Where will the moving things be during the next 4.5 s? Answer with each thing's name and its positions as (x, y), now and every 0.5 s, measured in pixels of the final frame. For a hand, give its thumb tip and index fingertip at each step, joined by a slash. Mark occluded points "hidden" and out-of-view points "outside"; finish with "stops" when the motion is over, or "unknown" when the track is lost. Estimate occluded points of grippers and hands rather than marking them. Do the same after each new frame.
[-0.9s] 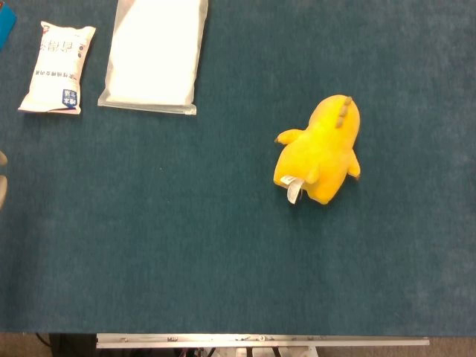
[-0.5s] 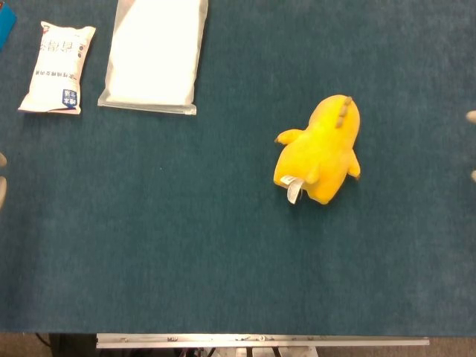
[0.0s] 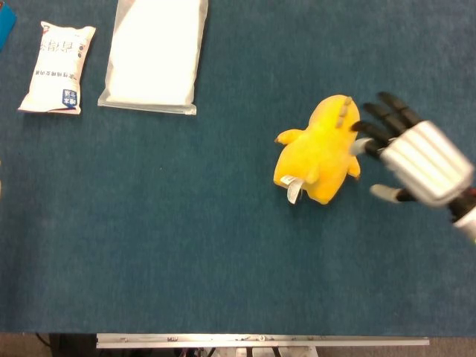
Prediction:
yellow plush dinosaur: (321, 151) (321, 151) (319, 150) (320, 148) (314, 144) stops
right robot hand: (373, 190)/(353, 150) (336, 192)/(310, 161) (314, 187)/(292, 161) (315, 182)/(304, 166) (311, 177)/(277, 144) (306, 174)/(285, 153) (301, 171)/(295, 162) (306, 164)/(289, 147) (397, 138)/(380, 108) outside

